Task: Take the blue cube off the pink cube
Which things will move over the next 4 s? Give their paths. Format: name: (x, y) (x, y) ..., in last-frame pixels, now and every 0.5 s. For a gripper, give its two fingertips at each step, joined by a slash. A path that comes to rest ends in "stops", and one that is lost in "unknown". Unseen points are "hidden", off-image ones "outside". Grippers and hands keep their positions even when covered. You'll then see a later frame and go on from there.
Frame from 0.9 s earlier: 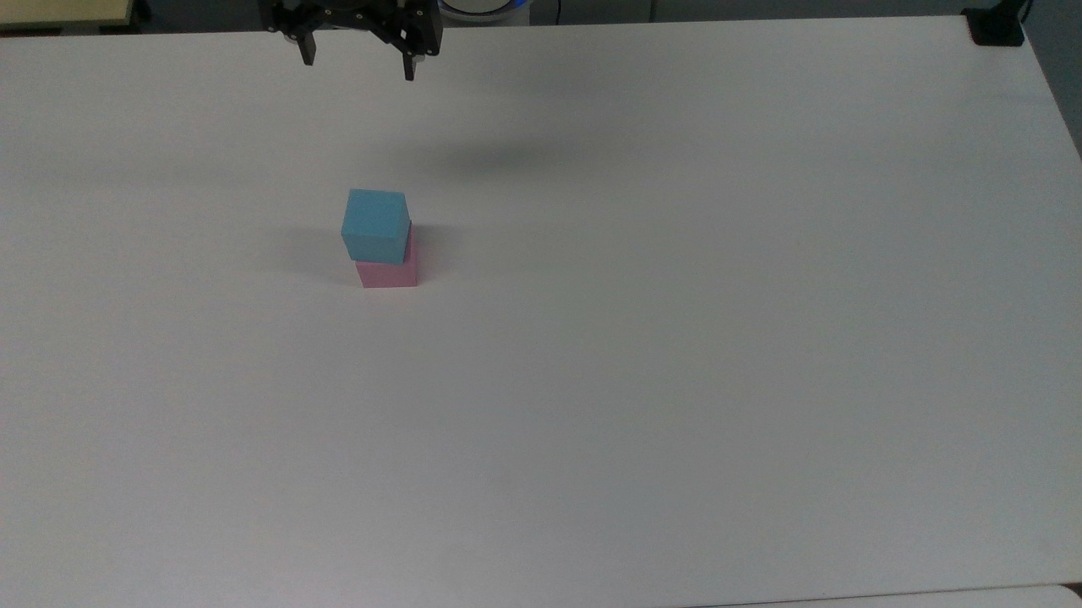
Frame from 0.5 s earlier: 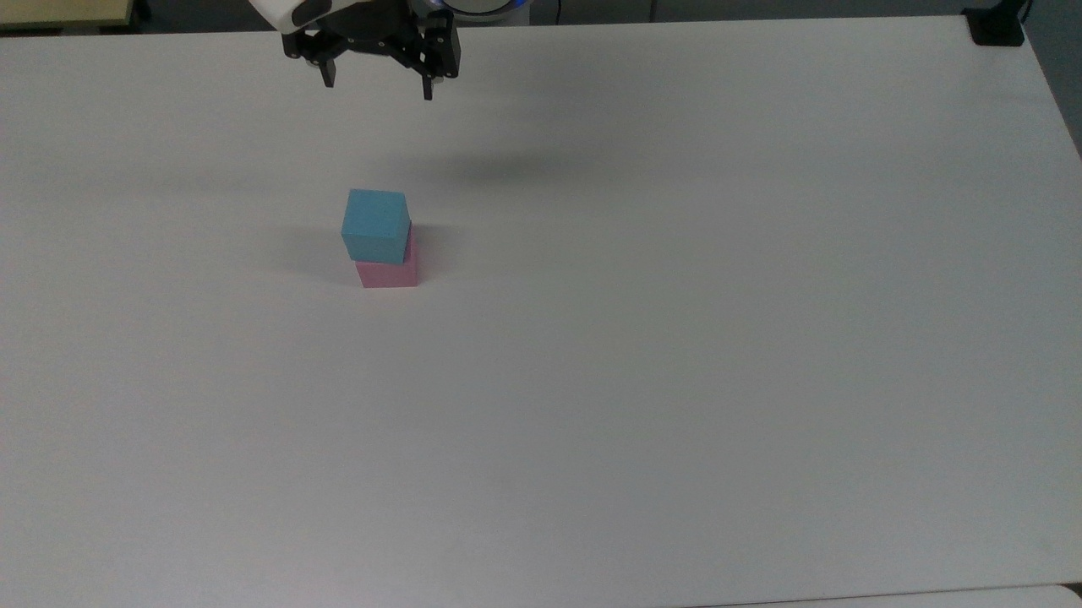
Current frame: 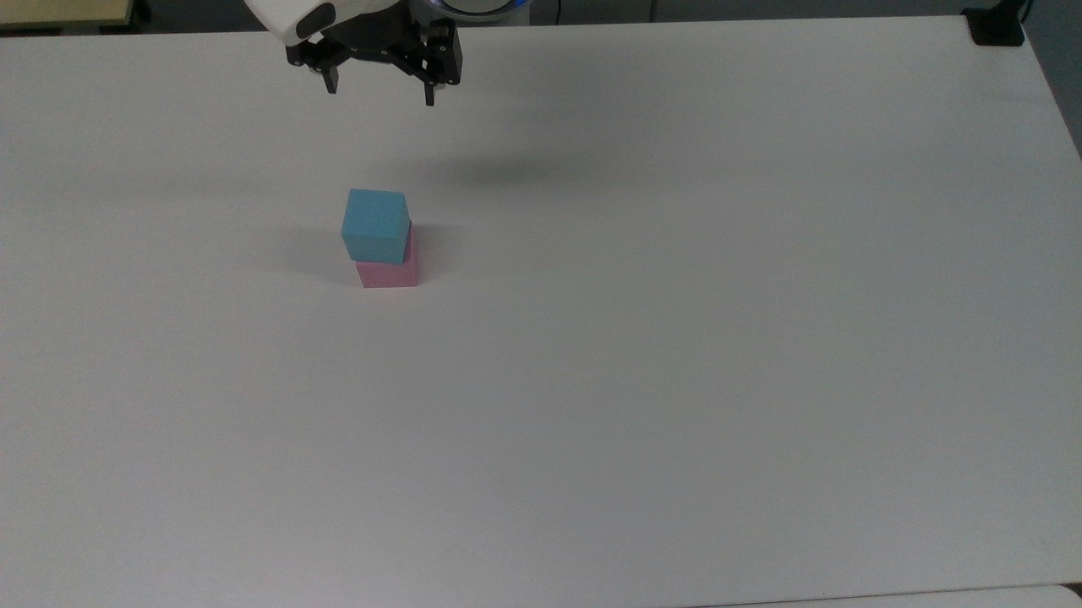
blue cube: (377, 226) (377, 226) (377, 226) (377, 228) (442, 198) (581, 232) (613, 248) stops
gripper: (339, 88)/(428, 99) (337, 143)/(423, 153) (326, 213)/(406, 225) (350, 233)/(407, 239) (390, 194)/(442, 197) (565, 225)/(612, 221) (599, 265)/(652, 265) (524, 214)/(605, 223) (341, 116)/(430, 135)

